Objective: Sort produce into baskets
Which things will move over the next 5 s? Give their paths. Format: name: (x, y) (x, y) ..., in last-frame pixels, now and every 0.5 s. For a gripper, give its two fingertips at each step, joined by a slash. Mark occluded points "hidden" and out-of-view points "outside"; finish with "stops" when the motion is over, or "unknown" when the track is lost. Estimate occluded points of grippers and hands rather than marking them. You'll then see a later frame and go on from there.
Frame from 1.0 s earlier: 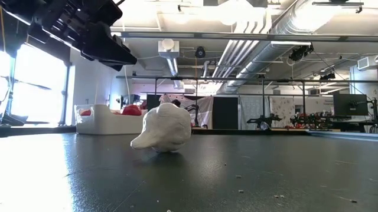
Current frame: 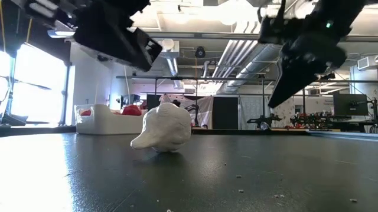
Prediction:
white garlic bulb: (165, 128) (165, 128) (159, 117) (152, 100) hidden hidden hidden hidden hidden hidden hidden
left gripper: (148, 70)/(145, 69) (169, 101)/(164, 98) (158, 114)/(159, 108) (149, 101)/(152, 98) outside outside outside outside (100, 43)/(95, 47) (125, 46)/(123, 48) (121, 49)/(119, 51)
right gripper: (271, 108)/(268, 105) (266, 116)/(263, 114) (262, 113)/(260, 111) (256, 110)/(254, 108) (243, 107)/(241, 105) (235, 104)/(233, 102) (232, 103)/(230, 102) (224, 101)/(223, 99) (223, 92)/(223, 90) (245, 82)/(245, 79) (265, 78)/(265, 76)

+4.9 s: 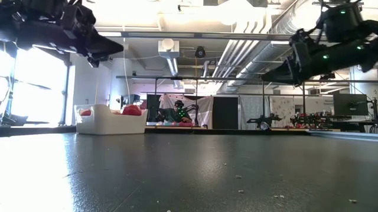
left gripper: (123, 48)/(122, 50) (114, 52)/(112, 54) (104, 60)/(103, 62) (104, 67)/(103, 70) stops
right gripper: (262, 79)/(261, 77) (275, 76)/(275, 74) (287, 66)/(287, 64) stops

